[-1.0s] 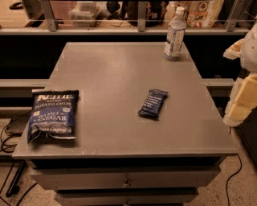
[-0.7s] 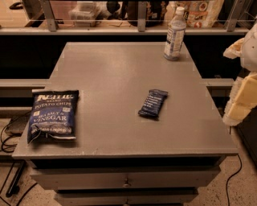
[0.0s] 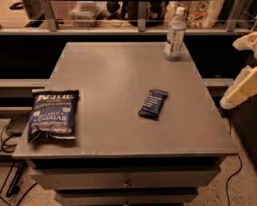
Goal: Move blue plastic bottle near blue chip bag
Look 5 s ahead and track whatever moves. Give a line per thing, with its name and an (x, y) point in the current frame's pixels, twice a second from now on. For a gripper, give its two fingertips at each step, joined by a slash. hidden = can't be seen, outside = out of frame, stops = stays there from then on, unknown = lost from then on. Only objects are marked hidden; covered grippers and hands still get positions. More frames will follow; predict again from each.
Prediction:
clear plastic water bottle: (175, 35) (175, 35) (175, 35) (175, 35) (175, 35) (175, 35) (175, 35) (175, 35) (175, 35) (171, 35) (169, 33)
robot gripper with yellow fingers: (224, 105)/(235, 44) (211, 84)/(234, 31) (206, 81)/(235, 31) (195, 72)/(226, 31) (184, 62)/(218, 31) (175, 55)/(209, 31) (169, 53)/(199, 31) (166, 49)/(190, 29) (163, 46)/(183, 27) (160, 40)/(171, 29) (160, 35)/(166, 27)

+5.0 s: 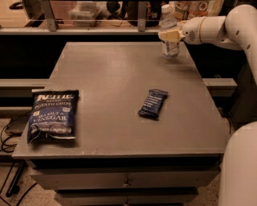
clear plastic water bottle: (169, 33) (164, 33) (159, 36) (152, 36) (135, 38) (117, 40) (100, 45) (91, 55) (84, 65) (83, 73) (86, 80)
robot gripper with yellow fingers: (160, 35)/(166, 27) (155, 35)/(161, 25) (150, 39)/(156, 27) (143, 40)/(149, 27) (127, 41)/(133, 29) (109, 43)/(114, 30) (93, 49)/(98, 35) (83, 61)/(88, 44) (77, 72)/(82, 55) (75, 79)/(80, 62) (78, 86)/(83, 67)

